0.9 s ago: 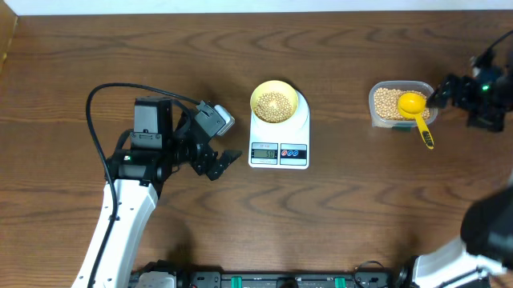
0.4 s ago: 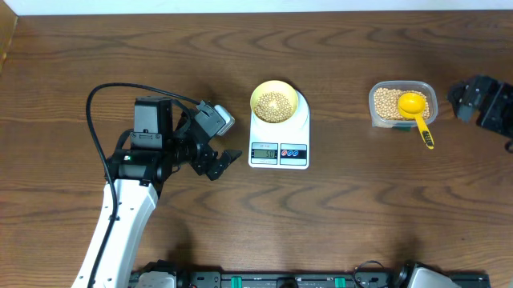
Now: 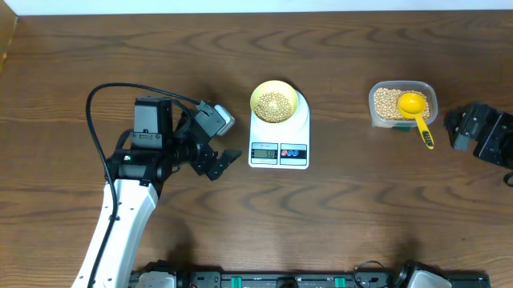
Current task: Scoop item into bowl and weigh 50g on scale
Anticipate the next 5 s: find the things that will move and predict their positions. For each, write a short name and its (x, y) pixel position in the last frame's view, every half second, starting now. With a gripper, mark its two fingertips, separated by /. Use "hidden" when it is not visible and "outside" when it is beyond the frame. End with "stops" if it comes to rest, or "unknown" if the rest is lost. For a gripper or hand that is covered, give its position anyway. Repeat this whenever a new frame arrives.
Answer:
robot's left gripper: (215, 122)/(239, 153) (215, 122)/(239, 153) (214, 122)/(239, 152) (214, 122)/(239, 152) (214, 122)/(239, 152) (214, 122)/(239, 152) (214, 122)/(239, 152) (214, 128)/(239, 158) (206, 126)/(234, 158) (179, 143)/(218, 163) (160, 155)/(202, 161)
robot's right gripper: (446, 117)/(496, 135) (436, 106)/(496, 103) (392, 143)/(446, 132) (376, 159)/(425, 147) (370, 167)/(415, 155) stops

